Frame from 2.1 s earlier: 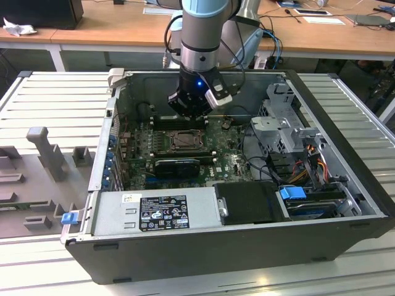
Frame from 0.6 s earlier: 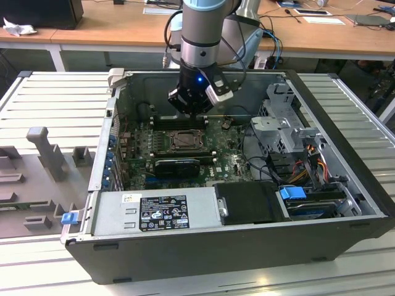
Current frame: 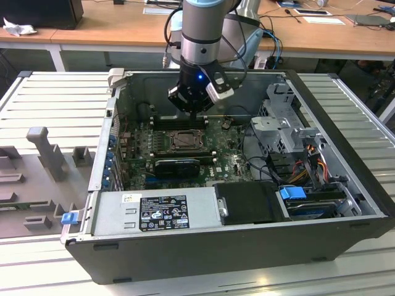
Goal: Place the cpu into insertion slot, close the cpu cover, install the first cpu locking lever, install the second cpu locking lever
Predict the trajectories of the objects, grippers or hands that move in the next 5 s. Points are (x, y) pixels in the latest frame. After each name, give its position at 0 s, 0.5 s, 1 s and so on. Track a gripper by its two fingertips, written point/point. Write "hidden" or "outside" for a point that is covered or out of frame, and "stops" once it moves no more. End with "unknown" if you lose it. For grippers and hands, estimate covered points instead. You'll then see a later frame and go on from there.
gripper: (192, 123)/(192, 123) (192, 124)/(192, 124) (192, 124)/(192, 124) (193, 123)/(192, 123) (193, 122)/(193, 122) (193, 124)/(193, 125) (193, 122)/(193, 122) (194, 124)/(193, 124) (194, 127)/(194, 127) (194, 131)/(194, 131) (195, 135)/(195, 135)

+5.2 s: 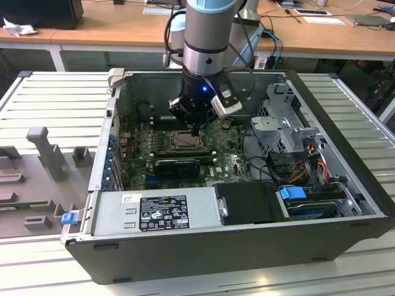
gripper: (195, 135)/(195, 135) (195, 138)/(195, 138) (195, 140)/(195, 140) (194, 140)/(193, 140) (193, 141)/(193, 141) (193, 141)/(193, 141) (192, 141)/(192, 141) (192, 142)/(191, 142) (190, 142)/(190, 142) (183, 143)/(183, 143) (180, 145)/(180, 145)

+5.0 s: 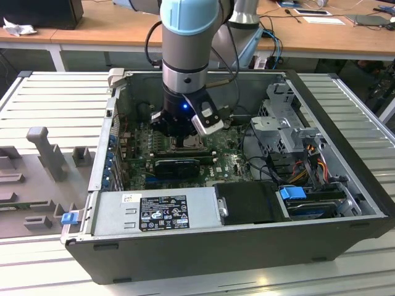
gripper: (180, 145)/(180, 145) (178, 147)/(178, 147) (177, 147)/(177, 147) (175, 147)/(175, 147) (172, 149)/(172, 149) (171, 150)/(171, 150) (171, 150)/(171, 150) (171, 150)/(171, 150) (171, 150)/(171, 150) (171, 148)/(171, 148) (171, 140)/(171, 140)

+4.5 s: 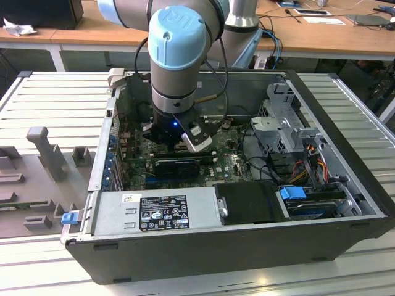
gripper: (171, 148)/(171, 148) (171, 140)/(171, 140) (176, 135)/(176, 135) (185, 135)/(184, 135) (185, 141)/(185, 141) (177, 145)/(177, 145) (176, 148)/(176, 148) (172, 152)/(172, 152) (171, 154)/(170, 154) (169, 152)/(169, 152) (169, 150)/(168, 150)

